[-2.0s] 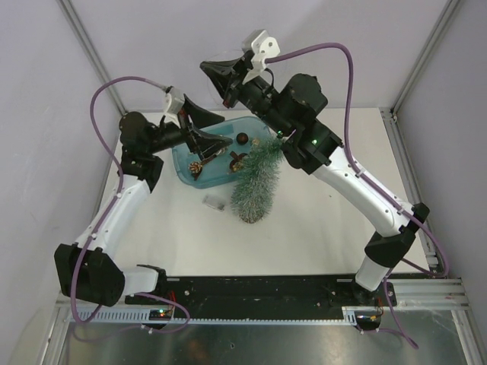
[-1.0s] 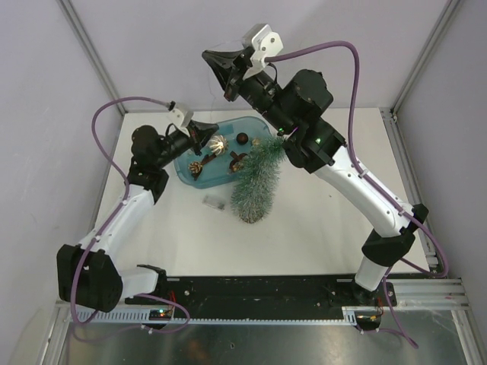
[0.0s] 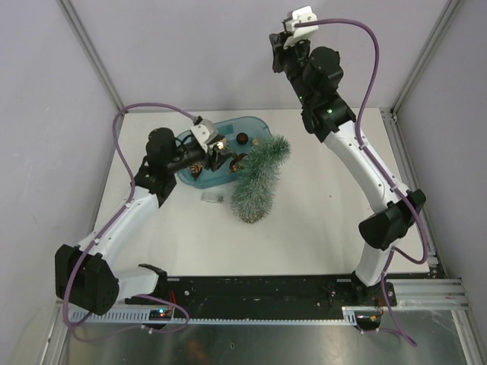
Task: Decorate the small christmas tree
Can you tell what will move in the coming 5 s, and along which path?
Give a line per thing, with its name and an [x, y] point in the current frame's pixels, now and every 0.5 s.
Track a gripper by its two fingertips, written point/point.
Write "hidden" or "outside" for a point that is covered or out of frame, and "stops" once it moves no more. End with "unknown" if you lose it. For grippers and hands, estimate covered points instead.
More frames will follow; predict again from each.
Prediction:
thin wire fairy lights with clear battery box: [236, 152] [243, 160] [251, 168] [259, 176] [258, 188] [256, 195] [252, 198] stops
robot's left gripper: [225, 137]/[235, 151] [225, 144]/[236, 159] [215, 142]/[226, 155] [212, 146]/[222, 159] [214, 156]/[222, 168] [231, 180]/[235, 197] [261, 226]/[258, 243] [270, 227]/[267, 245] [268, 234]/[267, 240] [262, 231]/[262, 231] [256, 227]/[256, 227]
robot's right gripper: [271, 36]/[271, 36] [290, 58]/[290, 58] [348, 100]/[348, 100] [387, 127]/[387, 127] [351, 171]/[351, 171] [296, 222]/[296, 222] [270, 231]/[270, 231] [255, 224]/[255, 224] [251, 224]/[251, 224] [257, 232]/[269, 221] [283, 235]/[302, 218]

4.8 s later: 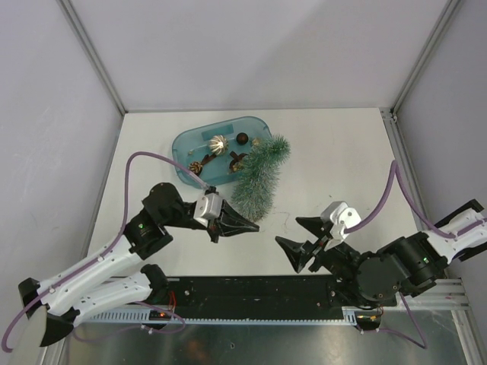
thin wire fairy lights with clear battery box: [250, 199] [250, 199] [250, 199] [250, 199] [250, 199] [250, 199] [251, 199] [253, 194] [251, 188] stops
robot's left gripper: [259, 228]/[259, 228] [251, 224]/[251, 224] [247, 219]/[247, 219] [244, 219]/[244, 219] [242, 217]/[242, 217] [237, 217]/[237, 217] [230, 218]/[230, 218] [216, 231]/[216, 231] [209, 206]/[209, 206] [206, 168]/[206, 168] [206, 142]/[226, 155]
robot's right gripper: [277, 235]/[295, 218] [289, 236]/[310, 220] [284, 233]/[303, 221] [270, 229]/[285, 219] [268, 233]/[282, 222] [264, 218]/[271, 213] [279, 222]/[279, 221] [285, 191]/[285, 191] [275, 101]/[276, 101] [268, 72]/[268, 72] [282, 67]/[282, 67]

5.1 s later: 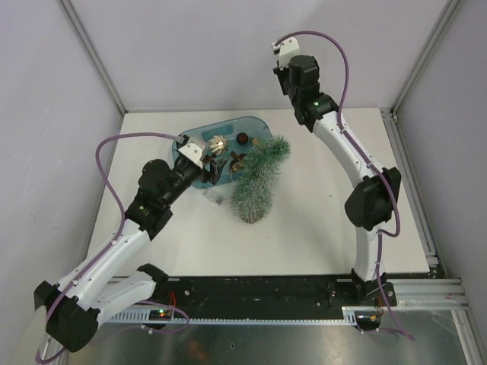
robot's left gripper: [207, 141]/[227, 156] [210, 144]/[229, 160] [220, 153]/[234, 171] [221, 159]/[233, 177] [226, 169]/[234, 185] [233, 181]/[237, 197] [233, 185]/[237, 201] [230, 186]/[234, 202] stops
robot's right gripper: [288, 74]/[288, 74] [303, 79]/[303, 79] [344, 102]/[344, 102] [369, 135]/[369, 135] [342, 181]/[343, 181] [306, 227]/[307, 226] [269, 231]/[271, 230] [325, 179]/[342, 186] [317, 178]/[331, 187] [312, 178]/[316, 182] [332, 179]/[332, 179]

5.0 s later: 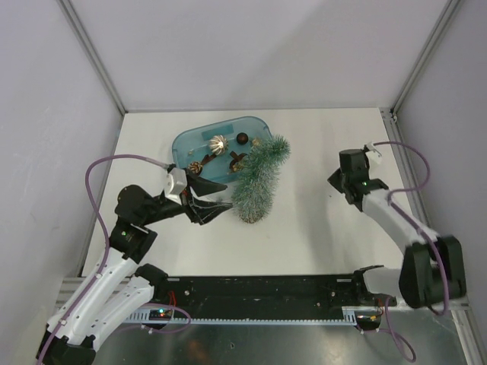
robot's left gripper: [227, 186]/[232, 202] [228, 188]/[232, 204] [230, 190]/[234, 207] [228, 209]/[231, 229] [233, 216]/[235, 244] [243, 211]/[246, 237] [247, 227]/[247, 235] [240, 224]/[240, 224] [223, 219]/[223, 219] [198, 194]/[198, 194] [188, 171]/[188, 171]
robot's right gripper: [334, 179]/[334, 179] [330, 206]/[330, 206] [272, 251]/[272, 251] [234, 233]/[234, 233] [228, 223]/[228, 223] [225, 222]/[225, 222] [224, 219]/[224, 219] [223, 215]/[223, 215] [226, 196]/[226, 196] [225, 174]/[225, 174] [221, 150]/[221, 150]

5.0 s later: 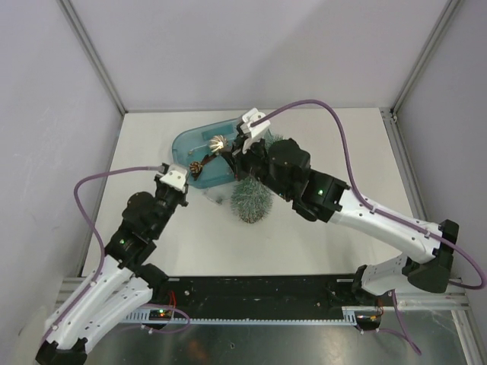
robot's left gripper: [188, 170]/[188, 170] [183, 153]/[183, 153] [201, 148]/[201, 148] [212, 149]/[215, 151] [207, 153]/[217, 161] [206, 156]/[217, 165] [206, 159]/[217, 167] [208, 159]/[217, 167] [215, 163]/[223, 171] [225, 176]/[231, 188] [225, 176]/[231, 189]
robot's right gripper: [221, 149]/[221, 149] [223, 119]/[223, 119] [229, 94]/[229, 94] [260, 77]/[260, 77] [283, 88]/[283, 88] [348, 90]/[348, 90] [339, 137]/[339, 137] [306, 188]/[306, 188] [257, 209]/[257, 209] [242, 191]/[244, 189] [219, 179]/[229, 169]

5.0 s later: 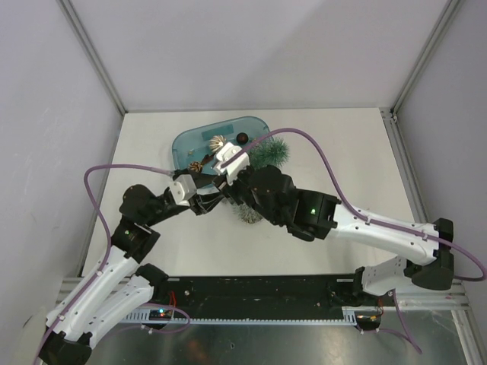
robot's left gripper: [225, 176]/[231, 189] [223, 176]/[230, 189] [222, 175]/[229, 187] [222, 174]/[228, 187] [222, 175]/[228, 187] [222, 175]/[228, 187] [214, 175]/[222, 186] [212, 191]/[220, 213] [220, 195]/[222, 212] [227, 191]/[227, 203] [229, 190]/[229, 200]
robot's right gripper: [217, 178]/[227, 167] [240, 167]/[254, 154] [350, 138]/[384, 138] [326, 149]/[346, 151] [312, 167]/[325, 166] [316, 165]/[326, 162] [308, 161]/[321, 160] [309, 159]/[323, 158] [308, 158]/[321, 158] [306, 155]/[318, 155] [306, 154]/[319, 154]

